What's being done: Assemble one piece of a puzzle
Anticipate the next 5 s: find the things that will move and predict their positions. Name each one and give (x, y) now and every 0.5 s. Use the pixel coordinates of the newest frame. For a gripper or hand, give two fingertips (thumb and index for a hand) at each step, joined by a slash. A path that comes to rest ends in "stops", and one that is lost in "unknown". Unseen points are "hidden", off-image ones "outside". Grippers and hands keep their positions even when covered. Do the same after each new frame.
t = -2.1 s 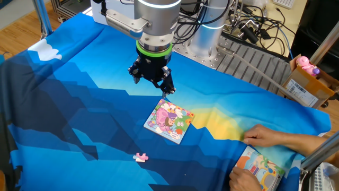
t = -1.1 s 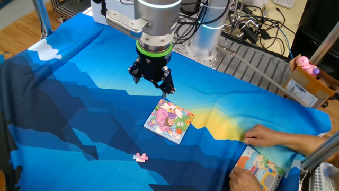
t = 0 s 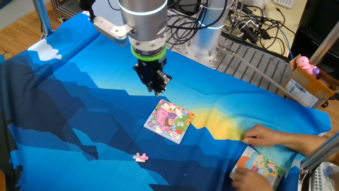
pink puzzle piece: (140, 158) (140, 158) (140, 158) (141, 155) (141, 144) (141, 137) (140, 132) (142, 125) stops
hand on the left: (238, 169)/(234, 173) (202, 165)/(195, 171) (157, 161)/(147, 169) (144, 152)/(135, 157) (143, 149)/(138, 148) (143, 144)/(139, 140) (141, 140)/(138, 135) (142, 133)/(140, 127) stops
gripper: (158, 94)/(151, 90) (156, 100)/(156, 100) (152, 111)/(152, 111) (146, 120)/(146, 120) (146, 119)/(146, 119) (146, 120)/(146, 120) (147, 121)/(144, 120) stops

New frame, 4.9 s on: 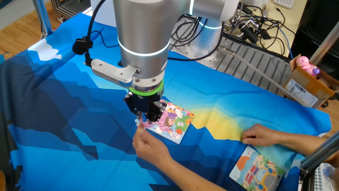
pink puzzle piece: (142, 124) (142, 124) (144, 125) (148, 124) (151, 123) (155, 121) (157, 121) (162, 123) stops
hand on the left: (142, 131)/(141, 125) (142, 141)/(139, 136) (236, 155)/(228, 157) (241, 166)/(233, 169) (243, 170)/(235, 174) (241, 170)/(233, 174) stops
gripper: (149, 122)/(142, 119) (149, 122)/(142, 119) (150, 123)/(143, 120) (155, 121)/(148, 118) (157, 121)/(150, 118) (160, 121)/(153, 118) (161, 121)/(154, 118) (164, 122)/(158, 119) (166, 121)/(159, 117) stops

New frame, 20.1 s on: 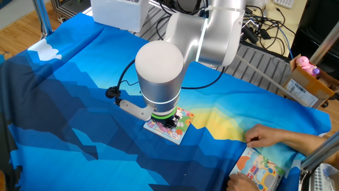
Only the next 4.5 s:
gripper: (168, 126)/(158, 122) (168, 125)/(159, 121) (165, 124)/(161, 122) (164, 123)/(163, 123) (168, 125)/(158, 121) (167, 126)/(152, 120) (161, 127)/(146, 120) (163, 134)/(148, 127) (167, 136)/(152, 130) (167, 135)/(152, 130)

